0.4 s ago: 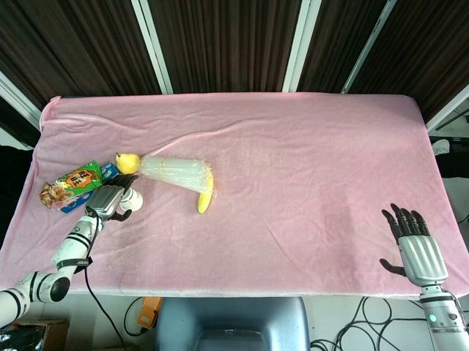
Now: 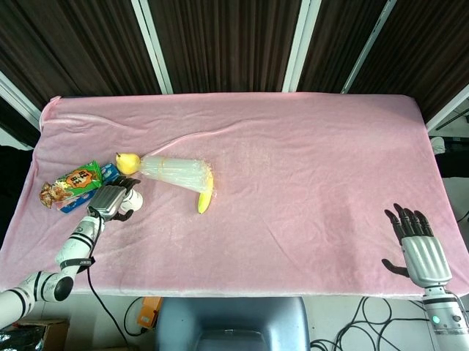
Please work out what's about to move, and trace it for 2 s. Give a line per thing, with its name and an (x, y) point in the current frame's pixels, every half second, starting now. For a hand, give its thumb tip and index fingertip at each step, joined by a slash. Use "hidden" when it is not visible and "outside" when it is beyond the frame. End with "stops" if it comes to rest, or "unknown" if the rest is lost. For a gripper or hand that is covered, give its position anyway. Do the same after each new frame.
white paper cup: (130, 200) (129, 203) (109, 211) (99, 221) (97, 226)
left hand: (132, 211)/(139, 181) (133, 204)/(136, 194) (112, 214)/(115, 204) (102, 225)/(105, 213) (98, 230)/(102, 203)
right hand: (383, 260)/(385, 211) (385, 262)/(387, 212) (380, 264)/(380, 214) (376, 265)/(375, 216) (376, 265)/(375, 216)

